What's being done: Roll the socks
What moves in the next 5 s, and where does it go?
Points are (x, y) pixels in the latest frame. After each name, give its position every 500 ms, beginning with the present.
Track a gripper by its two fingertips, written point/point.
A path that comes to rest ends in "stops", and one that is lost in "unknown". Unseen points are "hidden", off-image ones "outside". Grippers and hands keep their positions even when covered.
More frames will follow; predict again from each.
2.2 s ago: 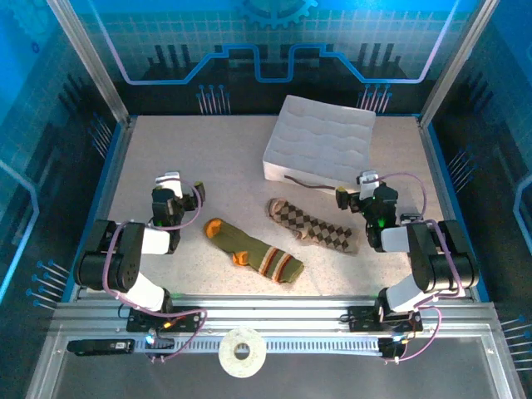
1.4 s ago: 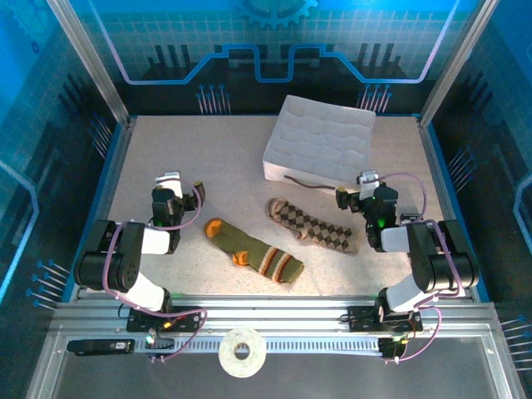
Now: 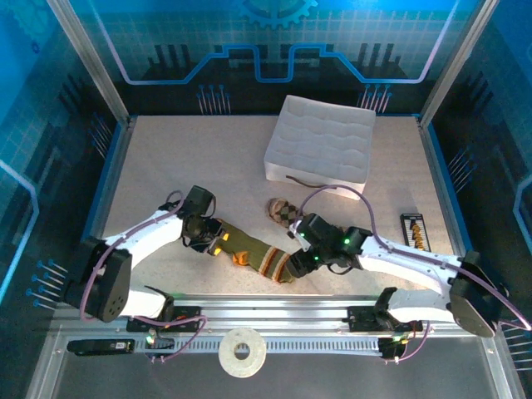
green sock with orange toe and stripes: (254, 251) (252, 248) (246, 225) (246, 225) (242, 225) (239, 224) (239, 223) (239, 222) (239, 221) stops
robot's left gripper: (219, 248)/(225, 240) (213, 231)/(219, 222) (221, 192)/(229, 184) (237, 221)/(245, 213) (233, 241)/(240, 232) (224, 229)/(232, 219) (214, 244)/(222, 233) (211, 253)/(219, 242) (211, 253)/(219, 242) (213, 252)/(219, 242) (221, 251)/(224, 243)
robot's right gripper: (292, 265)/(307, 254) (283, 258)/(299, 249) (275, 251)/(291, 242) (271, 254)/(281, 248) (258, 262)/(269, 257) (249, 263)/(259, 252) (257, 276)/(255, 253) (249, 265)/(248, 256) (243, 261)/(243, 260) (241, 254)/(241, 253) (242, 249)/(242, 249)

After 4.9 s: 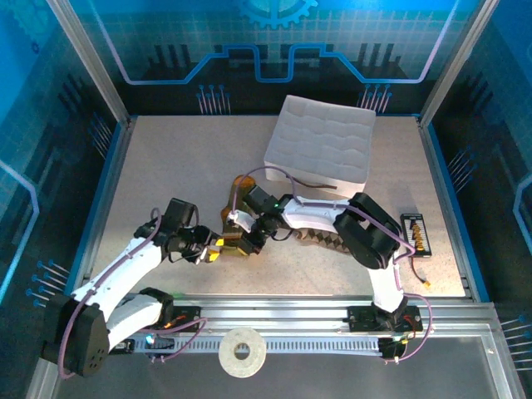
robot's left gripper: (218, 252)/(222, 244) (228, 245)/(230, 240) (227, 246)/(229, 242) (228, 246)/(229, 242) (220, 245)/(225, 235) (211, 256)/(218, 239) (222, 258)/(227, 246) (225, 255)/(226, 254) (223, 255)/(223, 255) (222, 255)/(222, 254) (214, 252)/(221, 235)
robot's right gripper: (242, 250)/(242, 249) (241, 249)/(242, 248) (249, 253)/(254, 241) (246, 262)/(243, 245) (239, 250)/(239, 248) (238, 253)/(238, 252) (238, 252)/(238, 252) (243, 259)/(246, 247) (240, 265)/(239, 250) (233, 256)/(233, 255) (237, 252)/(237, 252)

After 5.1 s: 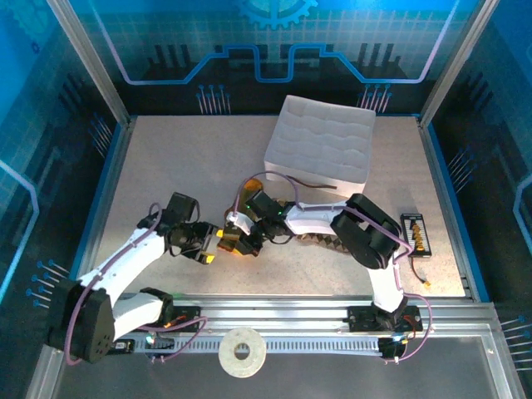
green sock with orange toe and stripes: (241, 219) (243, 219) (241, 226) (240, 234) (239, 235) (239, 235) (239, 233) (240, 230) stops
robot's left gripper: (213, 255)/(220, 237) (218, 260)/(226, 240) (228, 251)/(228, 251) (218, 269)/(219, 269) (219, 268)/(219, 268) (219, 268)/(219, 268) (218, 268)/(219, 268) (212, 264)/(218, 249) (216, 263)/(223, 249) (221, 263)/(226, 255) (226, 261)/(227, 261)
robot's right gripper: (237, 250)/(237, 250) (237, 250)/(237, 250) (239, 253)/(239, 253) (246, 286)/(246, 266) (228, 273)/(229, 260) (233, 274)/(235, 259) (231, 267)/(232, 264) (238, 260)/(239, 259) (239, 259)/(240, 259) (239, 260)/(240, 259) (250, 279)/(251, 261)

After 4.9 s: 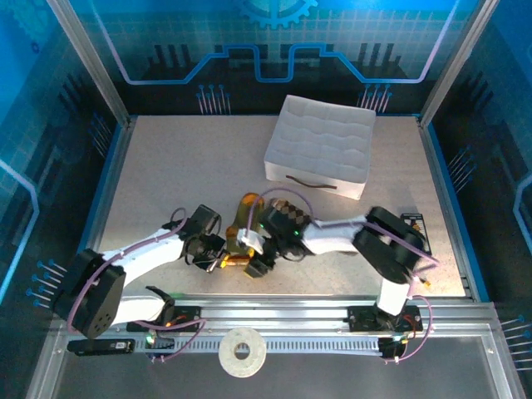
robot's left gripper: (226, 261)/(226, 260) (227, 261)/(227, 261) (226, 262)/(227, 262) (222, 265)/(227, 258) (215, 258)/(224, 244) (228, 265)/(236, 251) (237, 264)/(237, 264) (237, 266)/(238, 265) (236, 266)/(237, 264) (212, 266)/(221, 247) (221, 265)/(227, 250)
robot's right gripper: (245, 271)/(248, 261) (243, 271)/(241, 250) (240, 264)/(239, 256) (242, 264)/(242, 262) (246, 262)/(246, 261) (245, 261)/(245, 260) (246, 264)/(246, 263) (251, 275)/(251, 255) (247, 266)/(247, 260) (245, 261)/(245, 260) (243, 259)/(243, 259)

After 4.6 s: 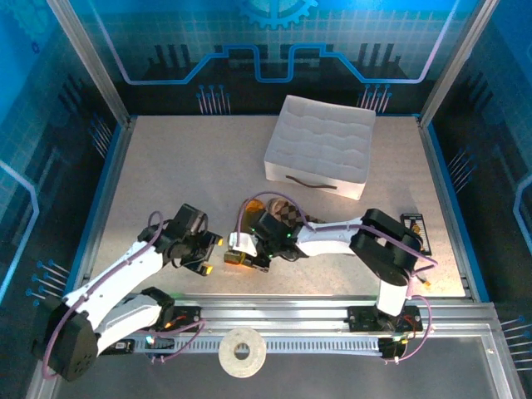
green sock with orange toe and stripes: (246, 234) (247, 235) (248, 235) (250, 237) (247, 237) (244, 236) (244, 235) (241, 236) (238, 239) stops
robot's left gripper: (210, 265)/(219, 246) (223, 265)/(230, 251) (233, 261)/(234, 259) (235, 262)/(236, 262) (235, 263)/(235, 262) (212, 269)/(222, 250) (225, 265)/(234, 250) (235, 257)/(235, 257) (228, 266)/(229, 264) stops
robot's right gripper: (244, 261)/(244, 260) (243, 259)/(243, 259) (244, 260)/(245, 259) (251, 276)/(252, 258) (251, 263)/(251, 259) (248, 262)/(248, 261) (247, 259)/(247, 258) (247, 258)/(247, 258) (248, 270)/(250, 257) (243, 272)/(243, 254) (239, 262)/(239, 259)

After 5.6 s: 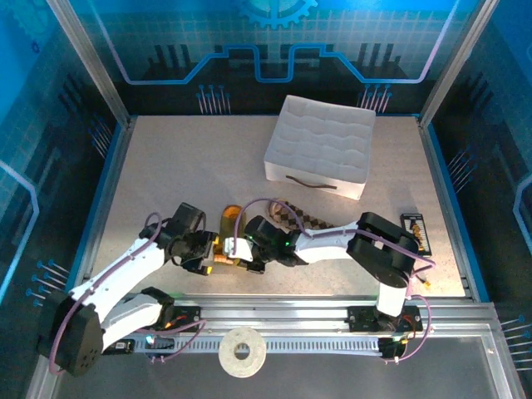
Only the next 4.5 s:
robot's left gripper: (209, 266)/(216, 245) (216, 263)/(220, 250) (223, 263)/(225, 257) (226, 263)/(228, 258) (226, 262)/(228, 257) (212, 261)/(220, 243) (208, 262)/(213, 243) (219, 261)/(225, 245) (226, 252)/(226, 252) (224, 256)/(225, 255)
robot's right gripper: (239, 261)/(239, 260) (236, 258)/(236, 258) (236, 259)/(237, 259) (252, 271)/(253, 252) (241, 267)/(240, 255) (239, 258)/(239, 257) (237, 255)/(237, 254) (238, 253)/(238, 253) (239, 254)/(240, 253) (246, 267)/(247, 247)

